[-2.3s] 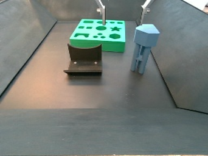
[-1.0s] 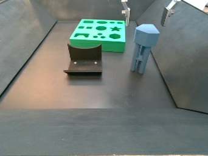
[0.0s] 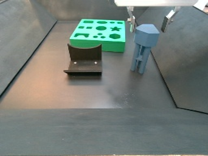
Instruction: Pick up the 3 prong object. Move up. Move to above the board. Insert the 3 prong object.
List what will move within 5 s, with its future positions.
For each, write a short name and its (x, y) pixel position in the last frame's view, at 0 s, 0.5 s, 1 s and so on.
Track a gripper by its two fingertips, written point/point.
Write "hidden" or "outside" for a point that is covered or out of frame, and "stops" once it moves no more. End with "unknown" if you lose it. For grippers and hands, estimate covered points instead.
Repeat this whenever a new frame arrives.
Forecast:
blue three-prong object: (144, 47) (145, 47) (145, 47) (147, 47) (150, 46) (150, 46) (153, 37) (157, 23) (157, 11) (138, 5) hidden
gripper: (134, 31)/(160, 31) (135, 36)/(161, 37) (136, 37)/(161, 38) (140, 36)/(156, 37) (143, 35)/(155, 35) (144, 35)/(156, 36) (146, 24)/(159, 25) (151, 9)/(165, 10) outside outside outside

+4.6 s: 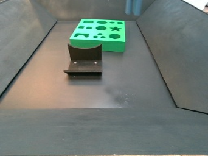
blue three-prong object: (134, 3) hidden hidden (107, 1) (109, 3) (106, 5) (101, 6) (97, 7) (98, 9) (97, 13) (97, 15)
gripper: outside outside outside outside outside outside outside outside outside (91, 1)/outside (90, 4)/(100, 3)

